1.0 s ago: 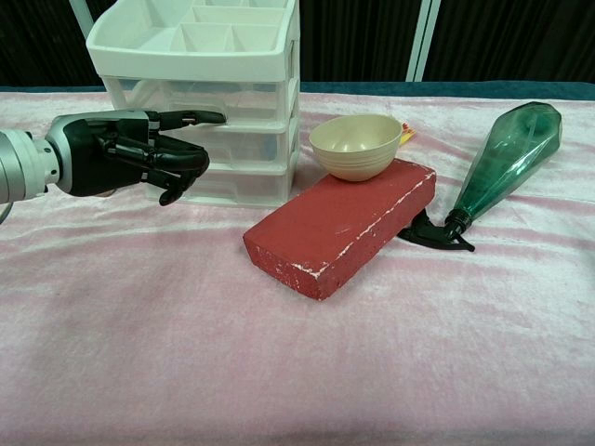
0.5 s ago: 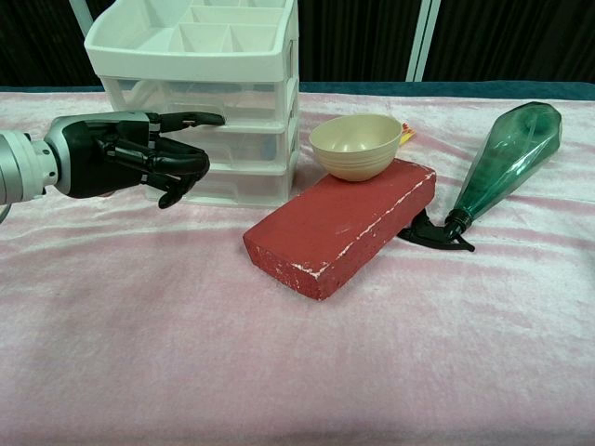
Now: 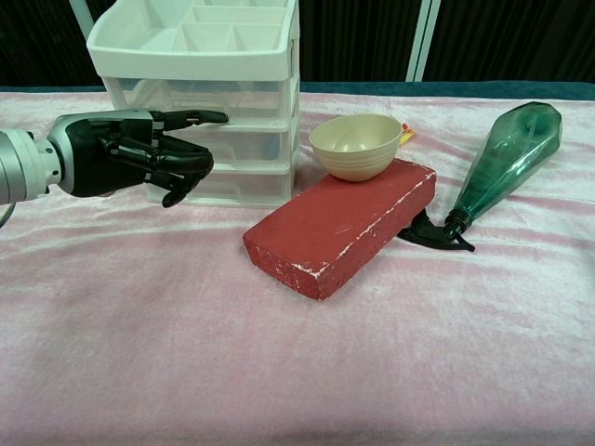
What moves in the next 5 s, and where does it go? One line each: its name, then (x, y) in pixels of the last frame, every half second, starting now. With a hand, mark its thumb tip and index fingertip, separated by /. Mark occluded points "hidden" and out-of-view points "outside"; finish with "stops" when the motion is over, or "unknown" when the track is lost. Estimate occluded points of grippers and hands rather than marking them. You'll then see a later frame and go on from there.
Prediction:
clear plastic drawer: (205, 82) (206, 83) (204, 89) (203, 93) (202, 104) (205, 109) stops
black five-fingered robot hand: (209, 162)/(227, 119) (211, 164)/(229, 119) (206, 171)/(232, 130) (202, 181)/(232, 137) (200, 196)/(235, 147) (201, 215)/(243, 159) (187, 220)/(238, 139) (161, 185)/(204, 79) (147, 168)/(174, 68) (153, 179)/(184, 96) (157, 188)/(189, 117)

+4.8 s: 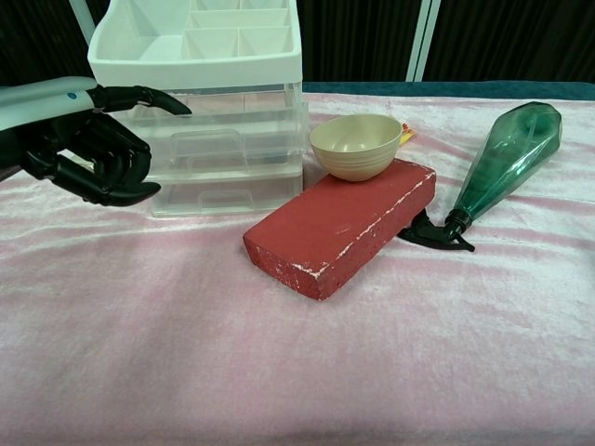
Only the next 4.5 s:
clear plastic drawer: (205, 110) (205, 112) (205, 122) (206, 132) (207, 140) stops
black five-fingered robot hand: (159, 187)/(191, 112) (155, 189)/(187, 123) (155, 203)/(190, 136) (154, 217)/(194, 148) (152, 232)/(195, 160) (151, 241)/(197, 166) (147, 251)/(198, 158) (95, 252)/(159, 102) outside outside

